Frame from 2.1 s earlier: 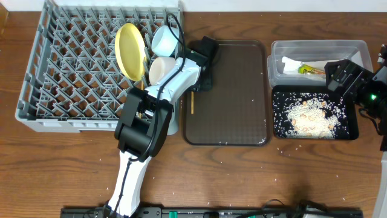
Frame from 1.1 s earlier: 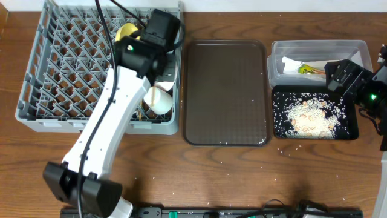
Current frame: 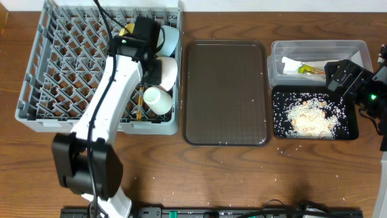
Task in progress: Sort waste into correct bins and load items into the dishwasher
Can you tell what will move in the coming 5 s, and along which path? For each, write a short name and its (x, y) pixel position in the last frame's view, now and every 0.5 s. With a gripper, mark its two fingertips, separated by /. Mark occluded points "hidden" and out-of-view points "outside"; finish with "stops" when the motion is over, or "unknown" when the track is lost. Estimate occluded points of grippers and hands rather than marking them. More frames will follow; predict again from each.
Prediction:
robot's left gripper: (139, 77)/(153, 78) (191, 67)/(206, 69) (227, 69)/(242, 72) (230, 66)/(245, 68) (224, 71)/(242, 75) (176, 74)/(209, 85) (138, 104)/(176, 113) (109, 115)/(147, 116) (90, 113)/(127, 114) (103, 113)/(136, 117) (109, 118)/(140, 121)

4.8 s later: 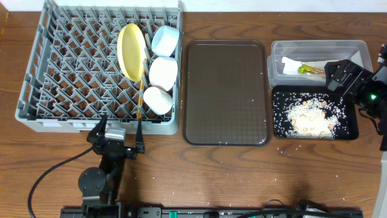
robot's right gripper: (327, 65)/(357, 80) (327, 65)/(357, 80) (327, 65)/(357, 80) (327, 65)/(357, 80) (327, 65)/(357, 80) (327, 65)/(357, 80) (308, 81)/(345, 85) (290, 112)/(326, 110) (284, 120)/(318, 116) (281, 124)/(314, 123) (281, 124)/(314, 123)

